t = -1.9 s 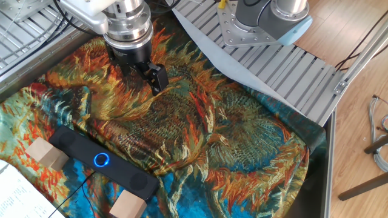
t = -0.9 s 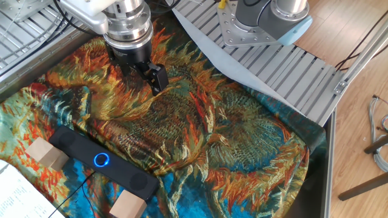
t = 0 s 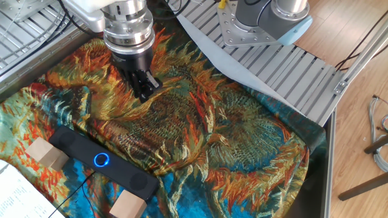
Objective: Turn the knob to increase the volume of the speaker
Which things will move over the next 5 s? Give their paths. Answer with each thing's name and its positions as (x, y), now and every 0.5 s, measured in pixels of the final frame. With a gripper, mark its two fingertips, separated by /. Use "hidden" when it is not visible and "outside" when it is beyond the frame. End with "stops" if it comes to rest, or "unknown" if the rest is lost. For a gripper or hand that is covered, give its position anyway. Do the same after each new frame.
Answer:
gripper: (142, 96)/(142, 95) (141, 97)/(140, 97) (139, 99)/(138, 98) (135, 109)/(133, 108) (128, 115)/(127, 114) (125, 117)/(125, 116) (126, 125)/(123, 123) (128, 123)/(119, 116) (131, 127)/(118, 121) (121, 125)/(103, 118) (112, 131)/(92, 124)

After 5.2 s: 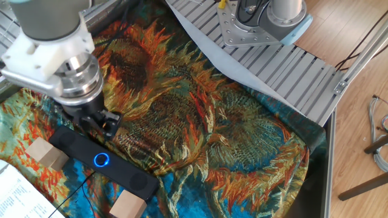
gripper: (108, 135)/(88, 129) (106, 144)/(86, 138) (110, 148)/(91, 141) (112, 141)/(93, 134) (109, 143)/(90, 136) (110, 152)/(91, 145) (108, 155)/(90, 148) (106, 154)/(89, 147) (106, 156)/(88, 150) (109, 157)/(92, 151) (108, 158)/(91, 152)

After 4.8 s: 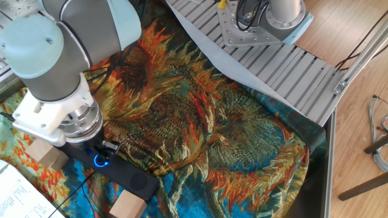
black speaker bar: (104, 162) (104, 162) (104, 162) (104, 162) (104, 162) (104, 162) (104, 163) (103, 164) (103, 165) (102, 167) (101, 169)
wooden block: (128, 206) (128, 206) (128, 206) (128, 206) (128, 206) (128, 207) (127, 207) (127, 208) (126, 209) (125, 210) (122, 213)
gripper: (109, 158)/(92, 151) (108, 158)/(92, 152) (109, 160)/(93, 154) (109, 162)/(94, 156) (108, 162)/(94, 157) (108, 162)/(95, 157) (106, 162)/(97, 158) (105, 163)/(96, 159) (105, 164)/(96, 160) (104, 165)/(96, 160) (101, 166)/(93, 161)

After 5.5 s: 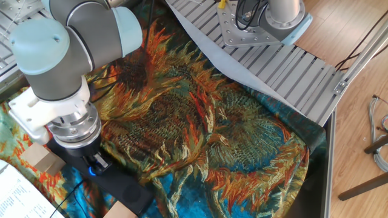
black speaker bar: (99, 172) (99, 172) (94, 175) (90, 177) (90, 174) (91, 169) (92, 170) (90, 173) stops
blue-lit volume knob: (96, 169) (96, 169) (90, 172) (87, 173) (87, 170) (87, 165) (87, 166) (86, 168) stops
wooden block: (119, 216) (119, 216) (110, 217) (106, 217) stops
gripper: (99, 171)/(93, 165) (99, 171)/(94, 165) (93, 173)/(89, 167) (90, 177)/(83, 166) (96, 171)/(87, 162) (96, 163)/(85, 157) (95, 164)/(86, 159) (95, 168)/(85, 161) (97, 169)/(86, 160) (95, 168)/(84, 159) (93, 167)/(84, 160)

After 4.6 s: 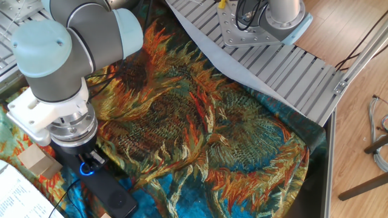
gripper: (95, 168)/(84, 159) (92, 167)/(84, 160) (92, 168)/(84, 161) (93, 170)/(84, 162) (91, 171)/(83, 162) (91, 169)/(83, 161) (90, 168)/(84, 162) (89, 170)/(84, 164) (89, 170)/(85, 164) (89, 173)/(86, 166) (86, 164)/(79, 158)

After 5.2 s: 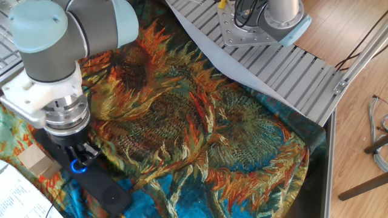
gripper: (86, 165)/(74, 157) (89, 165)/(77, 160) (89, 165)/(78, 160) (88, 163)/(76, 158) (91, 161)/(78, 156) (93, 160)/(80, 154) (92, 159)/(79, 154) (90, 160)/(78, 154) (90, 161)/(79, 156) (91, 163)/(80, 157) (87, 166)/(78, 160)

